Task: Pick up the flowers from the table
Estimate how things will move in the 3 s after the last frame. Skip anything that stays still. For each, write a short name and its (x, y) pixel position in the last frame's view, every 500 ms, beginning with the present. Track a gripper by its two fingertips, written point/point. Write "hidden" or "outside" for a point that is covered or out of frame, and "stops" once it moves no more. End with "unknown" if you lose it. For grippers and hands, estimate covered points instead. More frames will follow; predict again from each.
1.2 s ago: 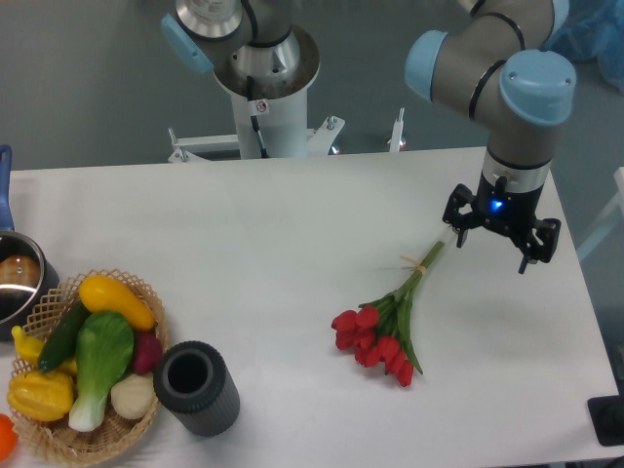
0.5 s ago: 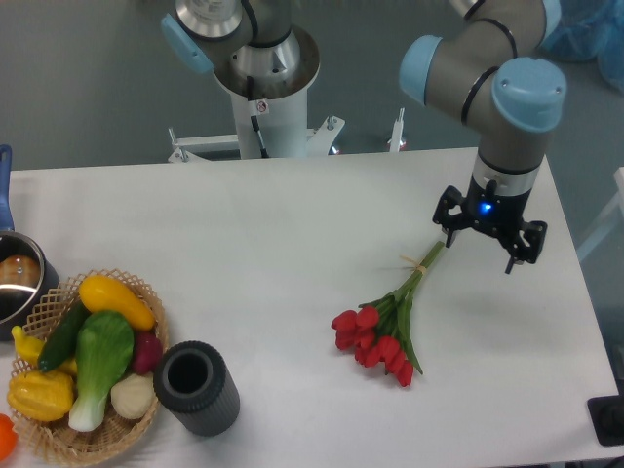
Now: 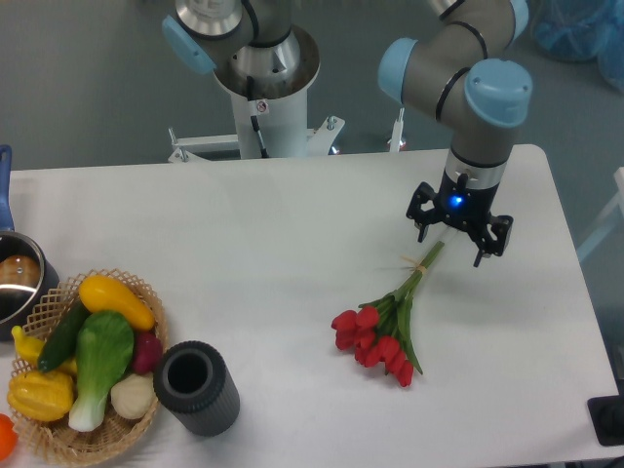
bouquet of red tulips: (388, 318) (388, 318) (388, 318) (388, 318) (389, 320) (413, 322) (441, 320)
gripper: (473, 262)/(422, 240) (452, 276)/(402, 254) (427, 298)/(381, 272) (409, 311)/(371, 288) (392, 304)/(392, 304) (410, 303)/(410, 303) (450, 302)/(450, 302)

